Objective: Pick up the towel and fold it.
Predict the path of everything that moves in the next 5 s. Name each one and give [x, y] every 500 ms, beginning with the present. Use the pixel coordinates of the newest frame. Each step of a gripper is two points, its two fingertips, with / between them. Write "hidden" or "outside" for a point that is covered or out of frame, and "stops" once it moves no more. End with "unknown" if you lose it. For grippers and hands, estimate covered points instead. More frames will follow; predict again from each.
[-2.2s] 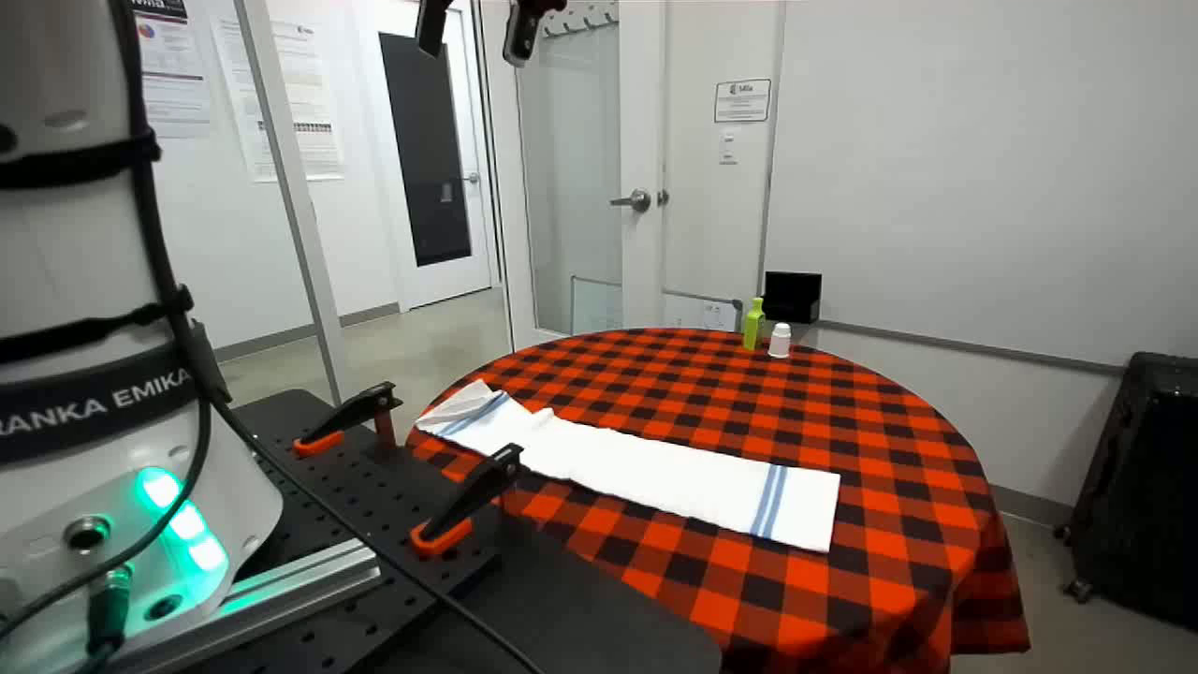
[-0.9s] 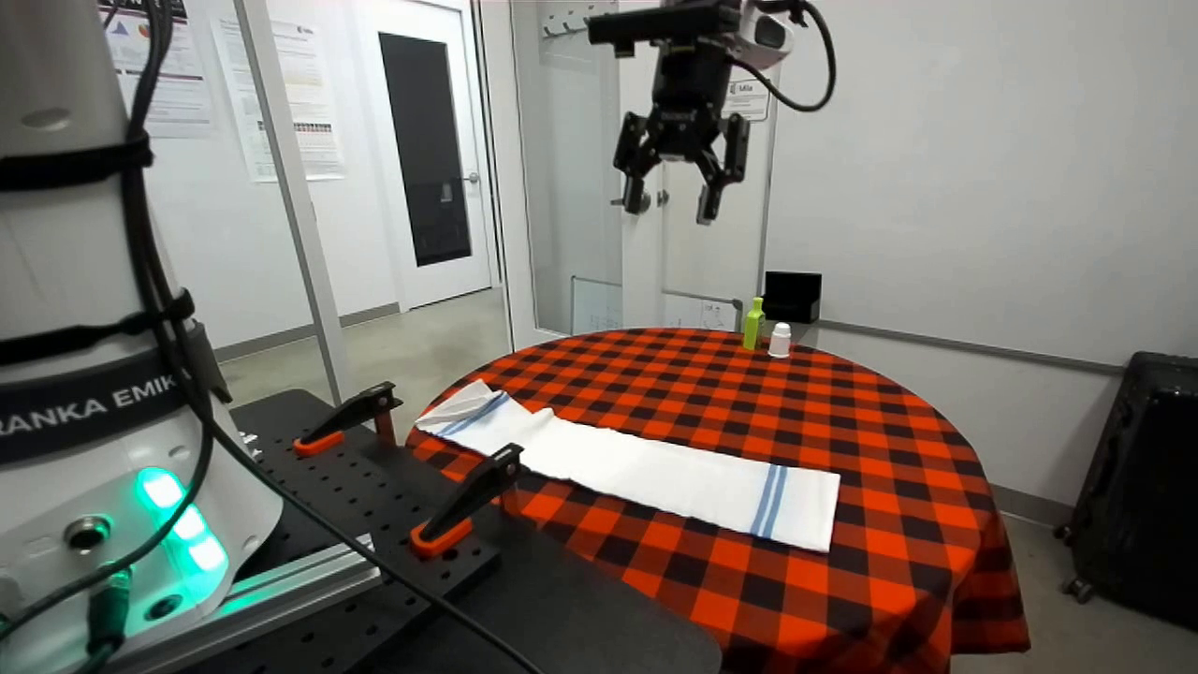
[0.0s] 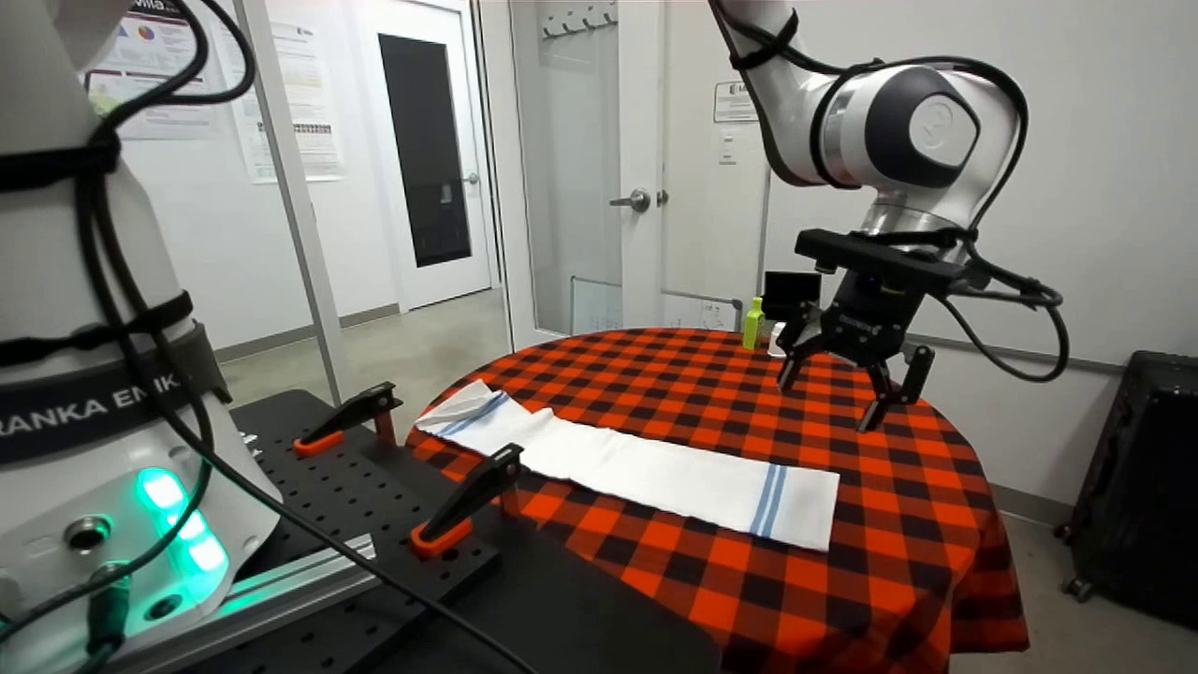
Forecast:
white towel with blue stripes: [636, 468] [636, 468] [636, 468] [636, 468] [636, 468] [634, 468] [637, 465] [699, 451] [837, 394] [943, 294] [902, 263]
gripper: [861, 432]/[787, 395] [843, 470]/[786, 422] [857, 499]/[801, 449] [846, 536]/[791, 483] [833, 538]/[785, 491] [814, 524]/[796, 507] [813, 509]/[810, 506] [898, 423]/[895, 421] [997, 268]/[993, 268] [1049, 99]/[1043, 99] [985, 36]/[980, 36]

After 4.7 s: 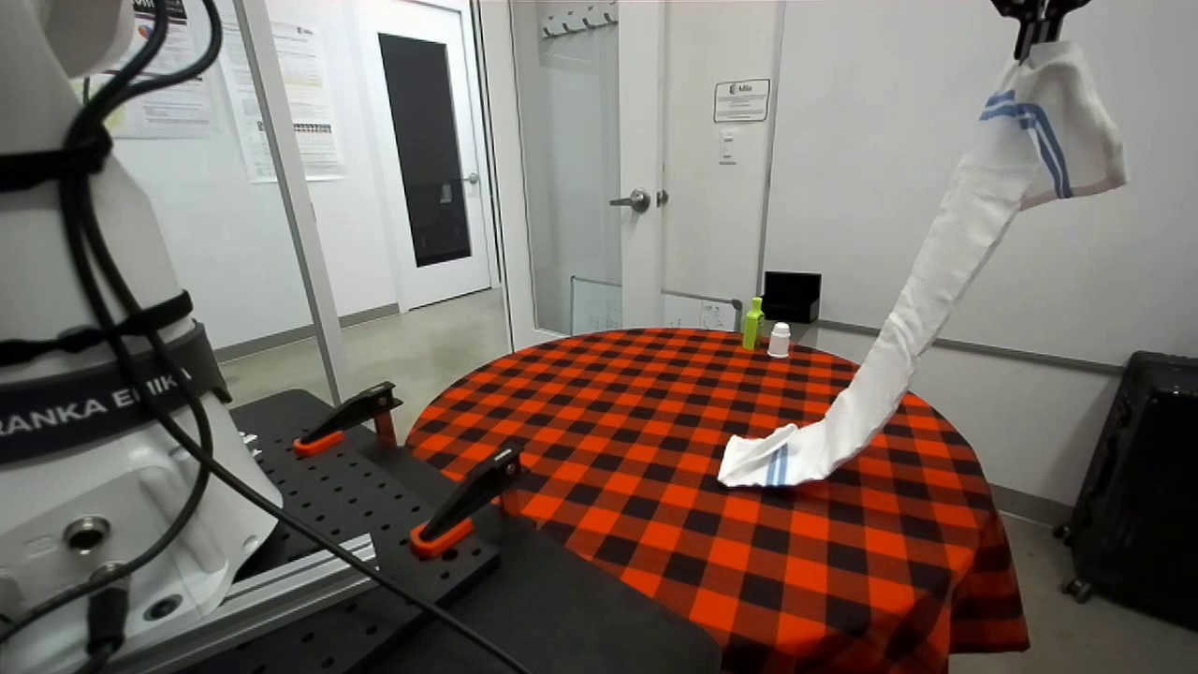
white towel with blue stripes: [943, 273] [883, 260] [854, 280] [796, 338] [772, 385] [788, 404] [810, 419] [829, 433] [829, 449] [802, 459] [781, 457]
gripper: [1036, 66]/[1031, 67] [958, 31]/[953, 31] [884, 50]/[879, 51] [812, 151]/[808, 151] [778, 249]/[775, 249] [805, 287]/[802, 287] [837, 332]/[834, 332] [886, 357]/[882, 357] [918, 390]/[914, 390] [866, 413]/[863, 412] [791, 410]/[788, 410]

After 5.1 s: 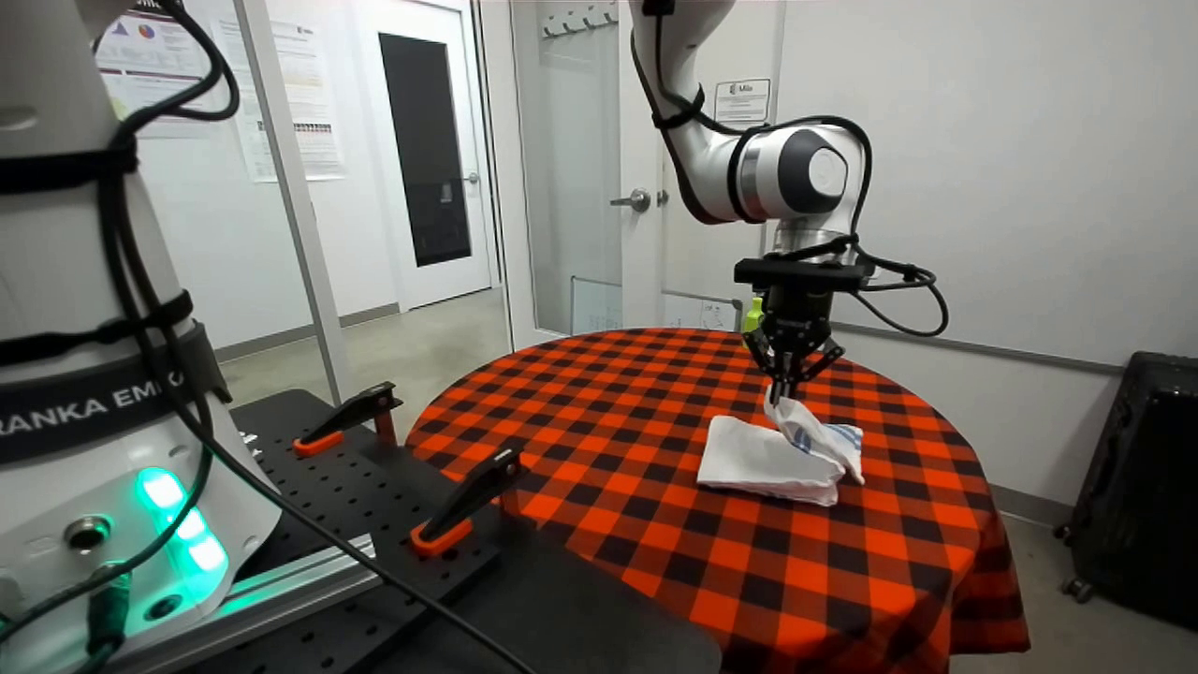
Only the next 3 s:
white towel with blue stripes: [779, 457] [765, 453] [760, 453] stops
gripper: [784, 410]/[781, 409] [731, 402]/[728, 401] [709, 392]/[704, 391] [732, 409]/[700, 398] [767, 406]/[707, 387] [788, 346]/[728, 316] [772, 254]/[706, 215]

